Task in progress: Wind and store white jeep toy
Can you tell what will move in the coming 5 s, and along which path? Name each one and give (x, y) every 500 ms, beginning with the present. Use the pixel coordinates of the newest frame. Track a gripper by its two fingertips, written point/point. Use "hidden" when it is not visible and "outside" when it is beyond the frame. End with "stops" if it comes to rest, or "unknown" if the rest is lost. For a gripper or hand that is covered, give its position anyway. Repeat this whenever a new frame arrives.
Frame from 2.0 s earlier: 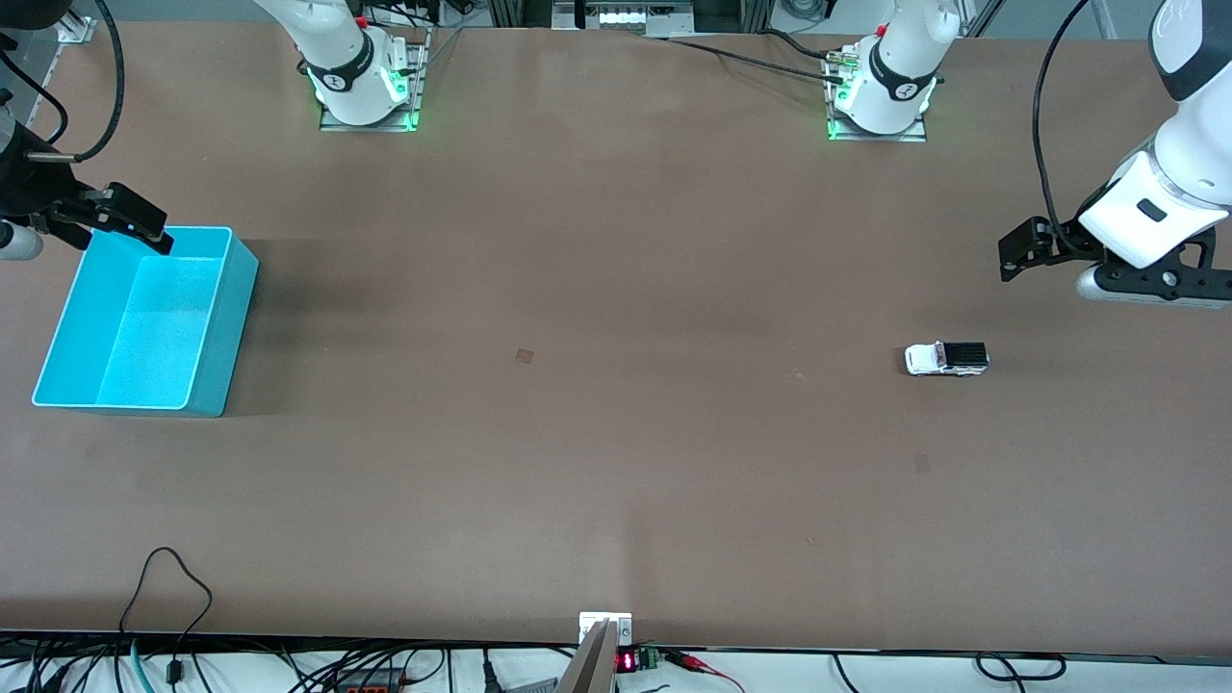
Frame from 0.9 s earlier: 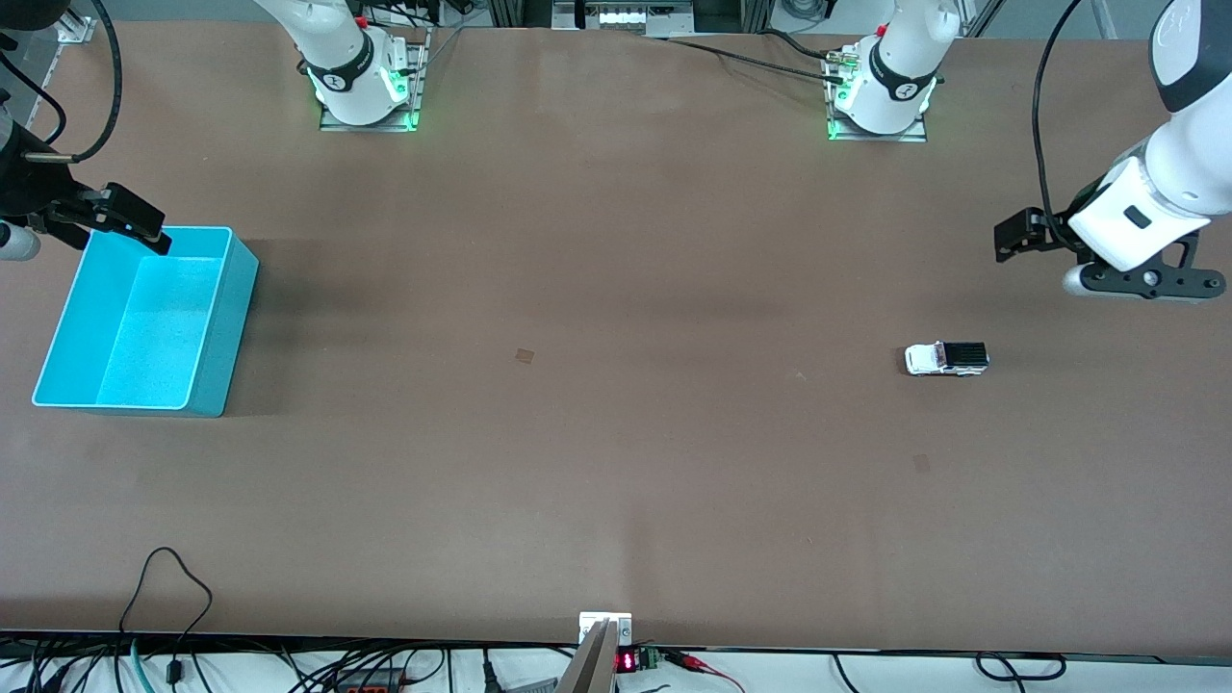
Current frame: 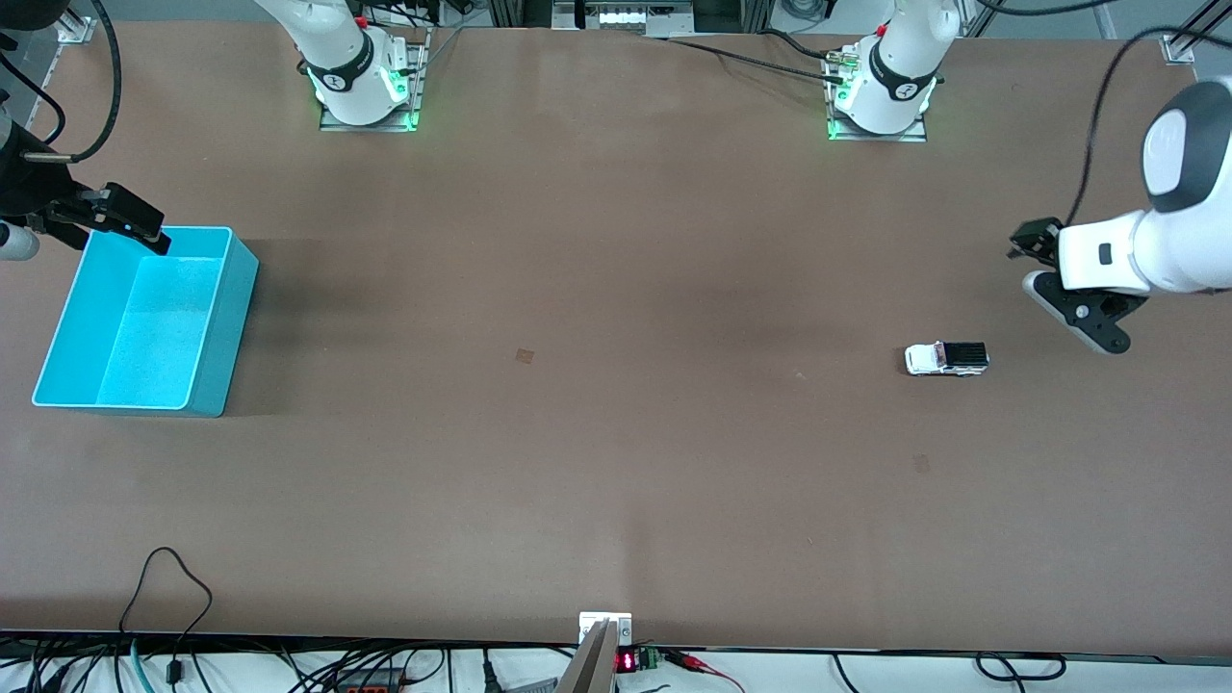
white jeep toy: (947, 358) (947, 358) (947, 358) (947, 358) (947, 358) (947, 358) (954, 358) (986, 358) (1040, 358) (1056, 358) (1057, 358)
robot's left gripper: (1012, 251)/(1062, 292) (999, 291)/(1025, 342) (965, 312)/(977, 361) (955, 326)/(964, 374) (951, 335)/(961, 379) (948, 346)/(954, 371) (949, 346)/(954, 371) (990, 346)/(994, 372) (1045, 347)/(1050, 372) (1060, 347)/(1066, 372) (1061, 346)/(1067, 372)

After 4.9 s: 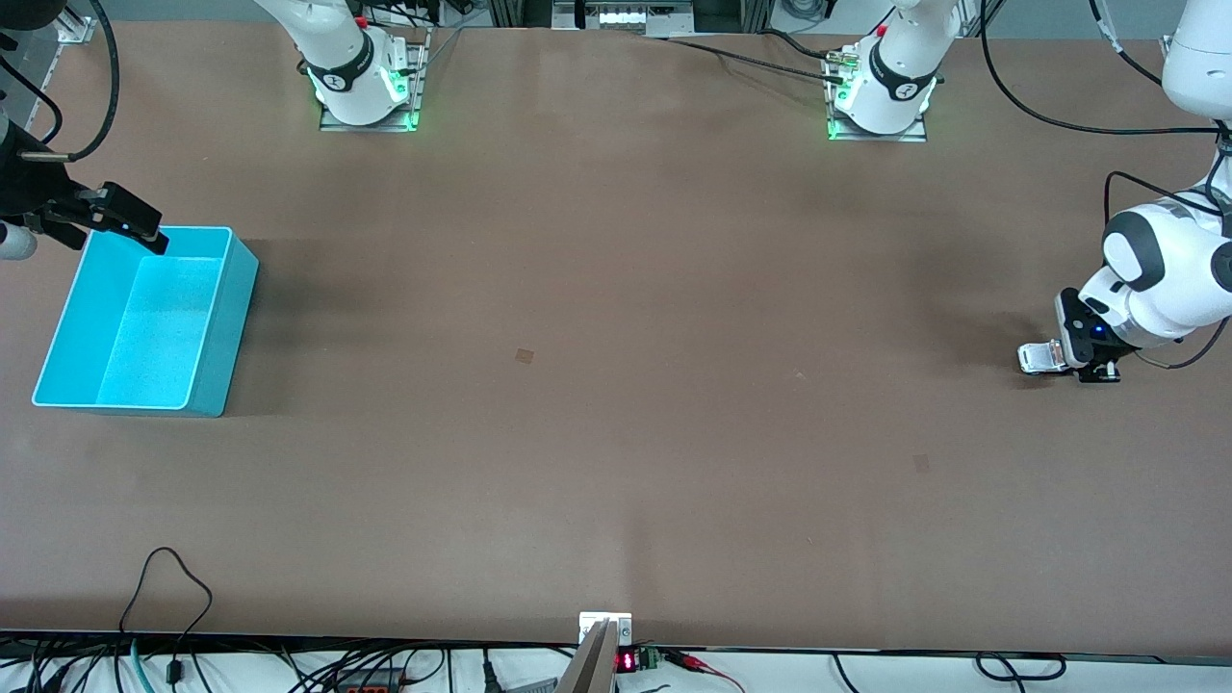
white jeep toy: (1059, 358) (1051, 358) (995, 358) (874, 359) (753, 359) (629, 360) (493, 360) (381, 358) (323, 358) (308, 358) (308, 358)
robot's left gripper: (1062, 347)/(1068, 372) (1059, 339)/(1069, 384) (1080, 315)/(1095, 366) (1073, 294)/(1102, 346) (1038, 285)/(1092, 324) (1009, 280)/(1082, 301) (1023, 287)/(1101, 286) (1006, 280)/(1083, 281) (1003, 279)/(1079, 280) (979, 273)/(1056, 278) (961, 269)/(1038, 276)
robot's right gripper: (85, 243)/(160, 247) (85, 243)/(160, 248) (86, 243)/(160, 248) (86, 243)/(160, 248) (85, 243)/(160, 248) (85, 243)/(159, 248) (85, 243)/(160, 248) (89, 244)/(163, 249) (111, 263)/(184, 250) (151, 311)/(211, 273) (226, 352)/(259, 303)

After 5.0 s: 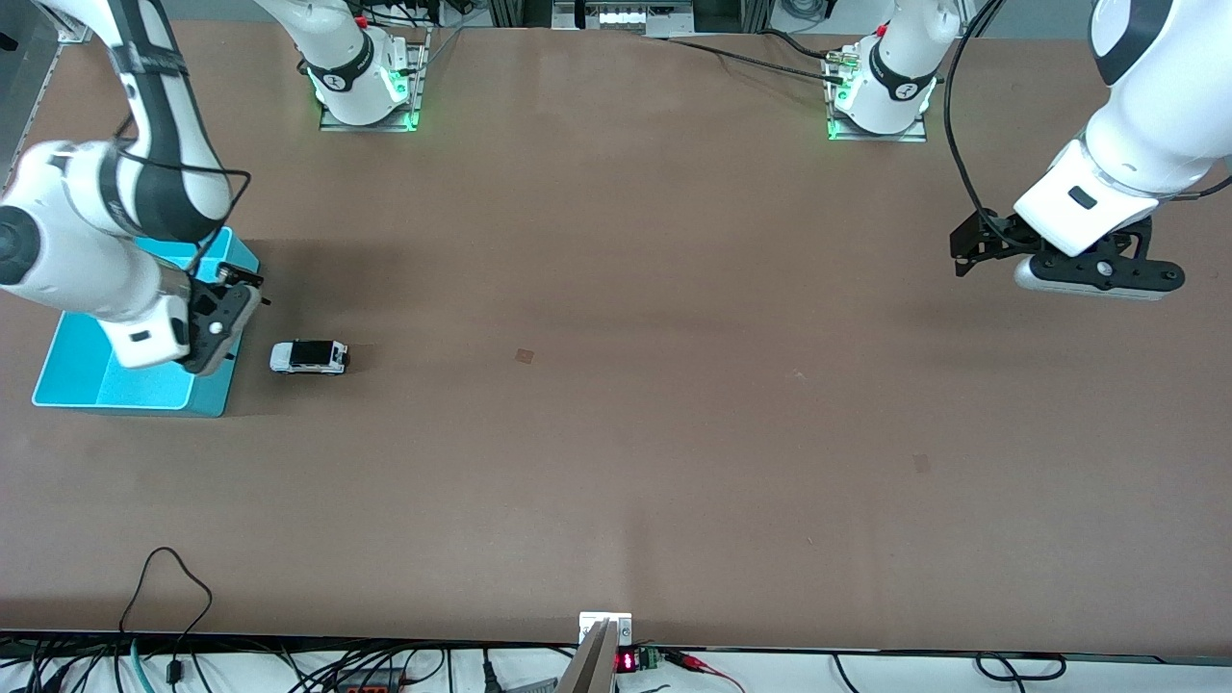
white jeep toy: (308, 358) (308, 358) (308, 358) (308, 358) (305, 365) (285, 370) (233, 356) (167, 328) (141, 296) (162, 289) (181, 298)
robot's right gripper: (226, 352)/(259, 303) (270, 367)/(292, 319) (289, 376)/(307, 329) (300, 381)/(316, 337) (306, 374)/(314, 349) (282, 388)/(293, 361) (213, 373)/(239, 350) (142, 342)/(176, 331) (123, 304)/(154, 303) (143, 295)/(172, 296) (160, 300)/(188, 301)

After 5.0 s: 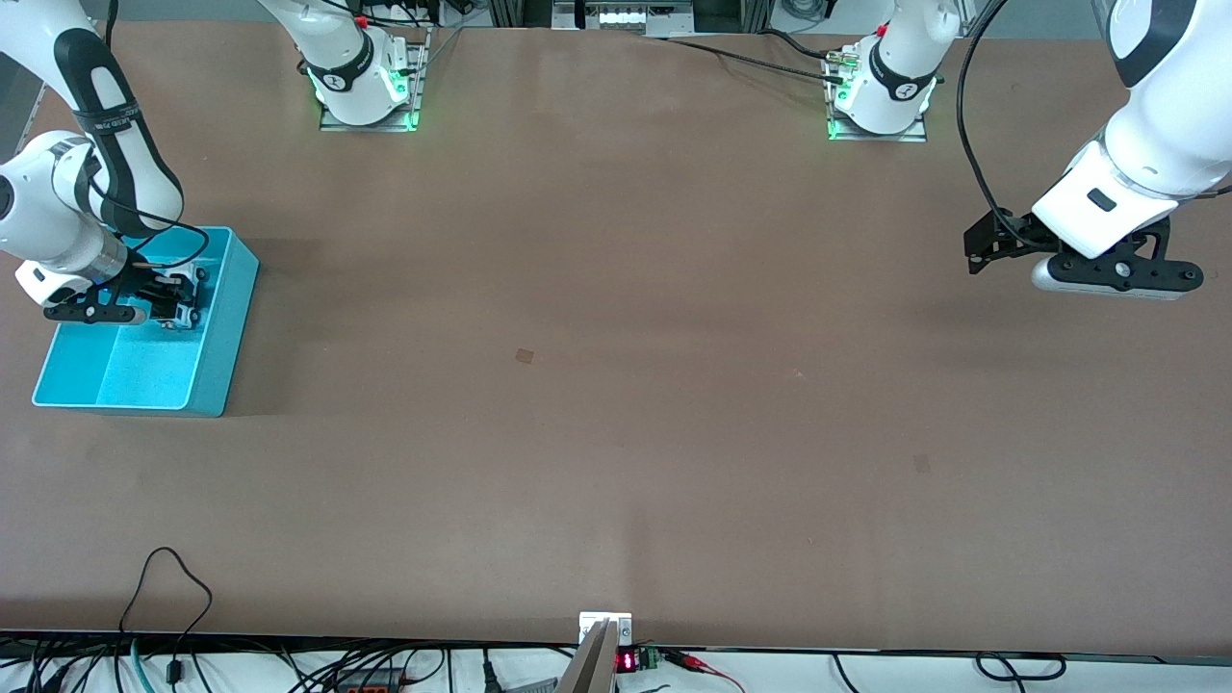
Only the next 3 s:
robot's right gripper: (160, 300)/(188, 301) (145, 307)/(188, 308) (95, 312)/(158, 305) (86, 308)/(155, 294) (107, 283)/(180, 273) (101, 262)/(175, 257) (67, 249)/(149, 243)

